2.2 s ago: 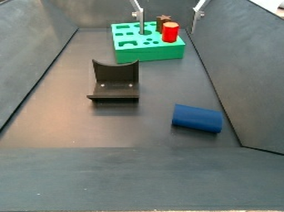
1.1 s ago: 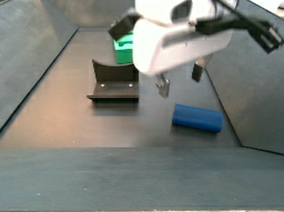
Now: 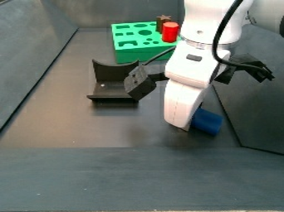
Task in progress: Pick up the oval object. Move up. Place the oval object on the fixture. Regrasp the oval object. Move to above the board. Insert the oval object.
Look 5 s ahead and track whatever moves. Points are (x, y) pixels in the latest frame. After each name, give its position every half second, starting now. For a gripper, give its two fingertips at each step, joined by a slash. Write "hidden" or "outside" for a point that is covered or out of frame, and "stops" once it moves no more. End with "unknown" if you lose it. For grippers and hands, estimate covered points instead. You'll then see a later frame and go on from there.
blue oval peg: (198, 119) (198, 118) (197, 114) (200, 103) (205, 84) (212, 59) (201, 41) (173, 36) (149, 35) (135, 32) (126, 26)
gripper: (186, 125)/(192, 115) (186, 124)/(191, 115) (186, 122)/(191, 112) (188, 110)/(193, 100) (191, 94)/(197, 85) (198, 70)/(204, 61) (188, 48)/(197, 42) (157, 41)/(171, 38) (136, 39)/(152, 38) (119, 29)/(136, 29) (105, 21)/(122, 22)

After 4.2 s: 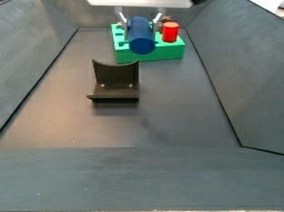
blue oval peg: (141, 35) (132, 30) (123, 24) (114, 19) (115, 51) (115, 71) (114, 75) stops
gripper: (131, 39)/(147, 39) (112, 24)/(129, 25) (105, 20)/(122, 21) (105, 19)/(122, 19) (107, 46)/(123, 46) (108, 71)/(122, 70) (98, 71)/(129, 70) (93, 48)/(127, 47) (91, 26)/(127, 23) (94, 6)/(130, 3) (93, 9)/(130, 5)

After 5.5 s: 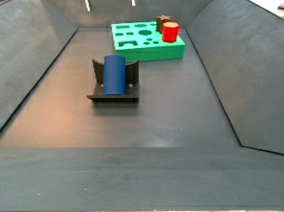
blue oval peg: (114, 75) (114, 75) (114, 75) (114, 75) (114, 75) (114, 75) (114, 75) (115, 75) (117, 66) (118, 39) (118, 11)
gripper: (93, 10)/(130, 6) (93, 8)/(132, 6) (93, 6)/(133, 4) (92, 6)/(132, 2) (97, 22)/(135, 18) (100, 50)/(135, 47) (102, 68)/(134, 66) (101, 72)/(132, 70) (110, 63)/(125, 62) (110, 35)/(126, 35) (110, 6)/(127, 6)

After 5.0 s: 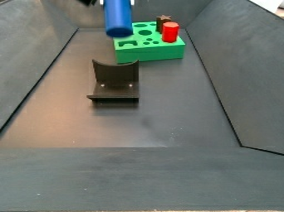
blue oval peg: (118, 11) (118, 1) hidden hidden hidden hidden hidden hidden (142, 1) (142, 7) (143, 10)
gripper: (110, 6)/(127, 6) outside outside outside outside outside outside outside outside (138, 1)/(148, 0) (139, 7)/(149, 6)

